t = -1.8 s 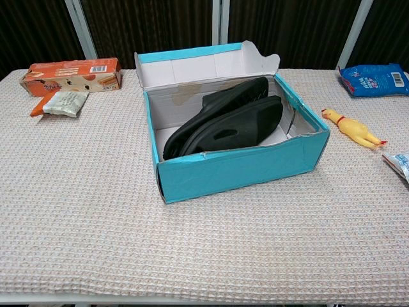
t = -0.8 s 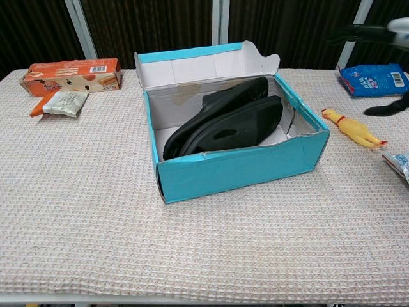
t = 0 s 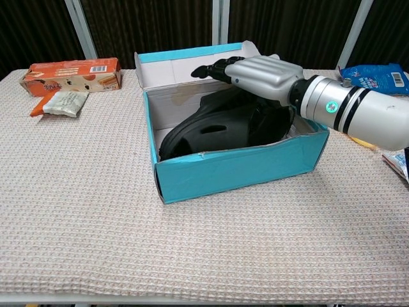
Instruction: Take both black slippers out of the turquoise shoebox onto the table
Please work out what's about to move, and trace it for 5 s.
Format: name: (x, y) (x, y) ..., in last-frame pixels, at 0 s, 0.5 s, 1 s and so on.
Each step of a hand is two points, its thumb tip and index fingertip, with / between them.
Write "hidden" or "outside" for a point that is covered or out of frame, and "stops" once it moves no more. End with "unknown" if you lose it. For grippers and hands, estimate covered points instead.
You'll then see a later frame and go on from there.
turquoise shoebox: (229, 127) (223, 128) (225, 117) (228, 122) (230, 141) stops
black slipper: (226, 132) (217, 132) (217, 101) (219, 84) (266, 68) (343, 62) (351, 100) (344, 110) stops
black slipper: (214, 120) (208, 124) (208, 106) (210, 111) (213, 136) stops
right robot hand: (251, 133)/(208, 78) (233, 127)/(193, 114) (233, 96)/(191, 83) (229, 78)/(187, 67) (278, 68)/(238, 46) (365, 64)/(328, 28) (374, 87)/(342, 47) (374, 92)/(350, 32) outside outside outside
left robot hand: outside outside outside outside outside outside outside outside (97, 121)/(85, 90) (143, 135)/(153, 97) (177, 148)/(200, 107)

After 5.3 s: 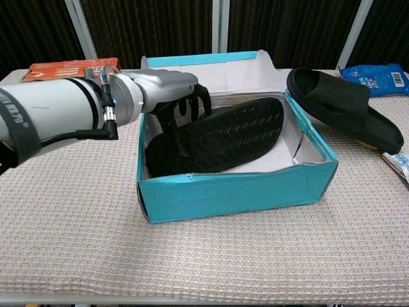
turquoise shoebox: (232, 141) (232, 139) (232, 146) (234, 146) (234, 144) (233, 142) (242, 128) (228, 123) (214, 135) stops
black slipper: (344, 110) (344, 110) (345, 111) (348, 111) (351, 111) (351, 113) (356, 107) (354, 112) (350, 119) stops
black slipper: (215, 137) (216, 138) (218, 147) (222, 148) (223, 145) (223, 141) (232, 110) (222, 102) (196, 98) (160, 35) (40, 64)
left robot hand: (187, 155)/(208, 116) (183, 160)/(205, 118) (193, 168)/(210, 132) (197, 169)/(217, 137) (192, 166)/(214, 138) (179, 164)/(203, 138) (172, 132)/(200, 109) (154, 124)/(185, 100) (151, 118)/(165, 90) (128, 63)/(133, 22) (10, 86)/(6, 54)

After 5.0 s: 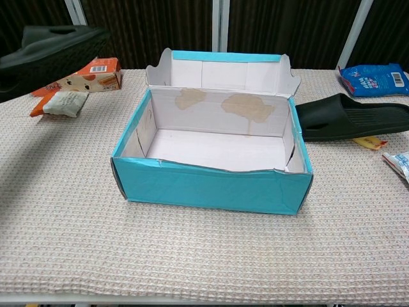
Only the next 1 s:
black slipper: (40, 64) (40, 115) (69, 143)
left robot hand: (10, 86)/(6, 54) (8, 136)/(31, 100) outside

